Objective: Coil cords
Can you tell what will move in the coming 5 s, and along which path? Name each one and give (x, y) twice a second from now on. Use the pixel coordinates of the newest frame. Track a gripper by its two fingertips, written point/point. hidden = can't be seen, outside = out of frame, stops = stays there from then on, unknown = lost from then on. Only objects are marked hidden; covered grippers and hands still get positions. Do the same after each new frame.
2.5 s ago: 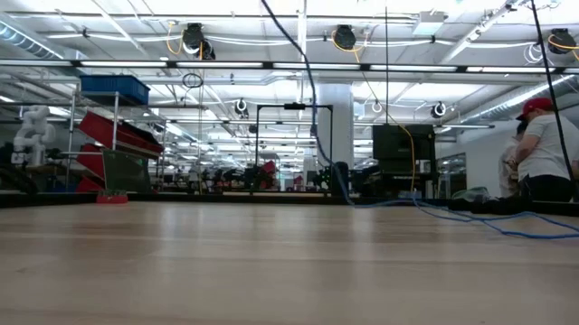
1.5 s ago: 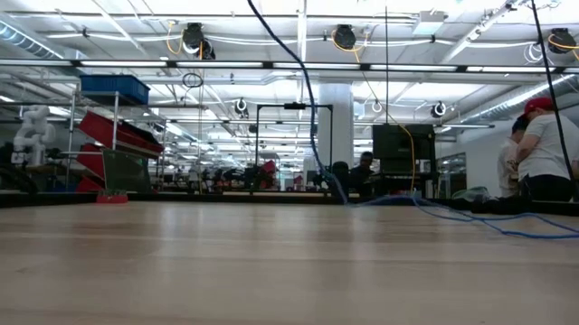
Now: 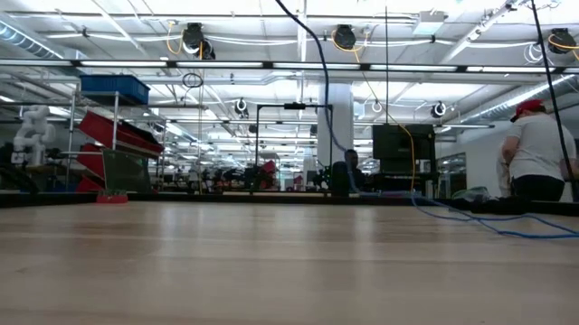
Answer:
blue cord: (389, 193) (389, 193) (391, 194) (395, 196) (405, 196) (438, 189) (471, 182) (498, 158) (493, 218) (489, 208) (440, 207)
right gripper: outside (229, 7)/(250, 8) (236, 9)/(253, 12) (248, 13)/(258, 20) (257, 16)/(262, 25) outside outside outside outside outside outside

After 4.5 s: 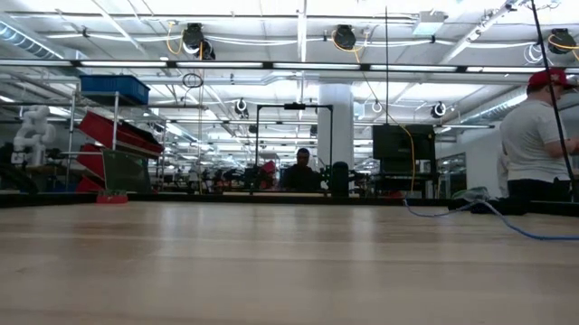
blue cord: (489, 208) (440, 207) (391, 206) (349, 213) (330, 222) (329, 214) (326, 197) (339, 182) (330, 179) stops

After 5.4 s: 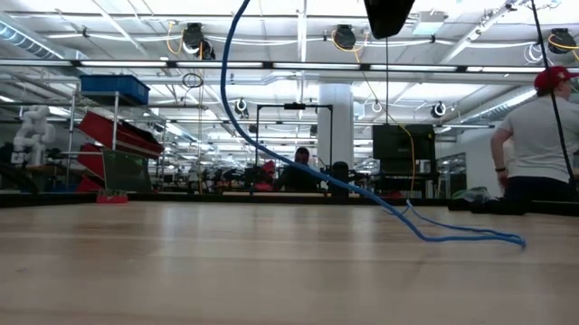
blue cord: (330, 179) (345, 192) (439, 169) (391, 135) (418, 124) (444, 122) (427, 125) (369, 143) (303, 163) (283, 176) (273, 185)

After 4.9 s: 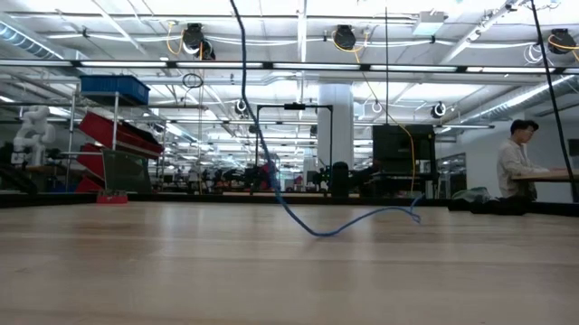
blue cord: (276, 185) (258, 183) (246, 181) (251, 185) (256, 188) (264, 188) (265, 195) (266, 203) (279, 199) (332, 169) (402, 137)
right gripper: outside outside outside outside outside outside outside outside (273, 20)/(282, 28) (318, 2)/(327, 8) outside

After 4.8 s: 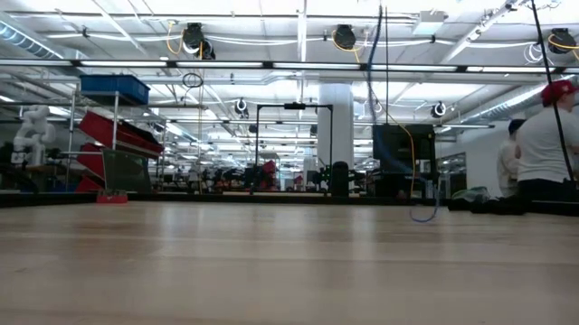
blue cord: (385, 144) (428, 125) (454, 115) (454, 122) (434, 129) (354, 158) (259, 192) (215, 204) (178, 215) (146, 233) (175, 250)

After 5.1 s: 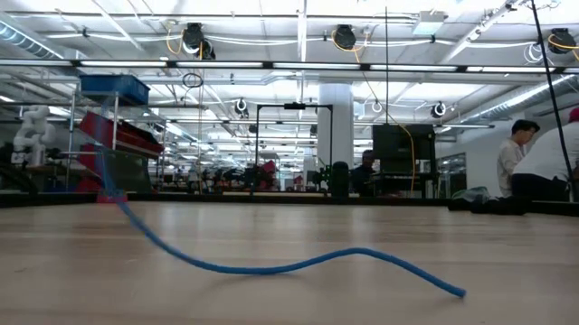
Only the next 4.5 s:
blue cord: (181, 253) (202, 199) (192, 199) (202, 228) (228, 254) (236, 260) (237, 256) (237, 250) (224, 249) (210, 248)
right gripper: outside outside outside (213, 46)/(233, 63) (172, 110)/(207, 125) (172, 124)/(199, 135) (187, 120)/(209, 129) (203, 114)/(222, 122) (188, 106)/(213, 117) (173, 97)/(199, 111)

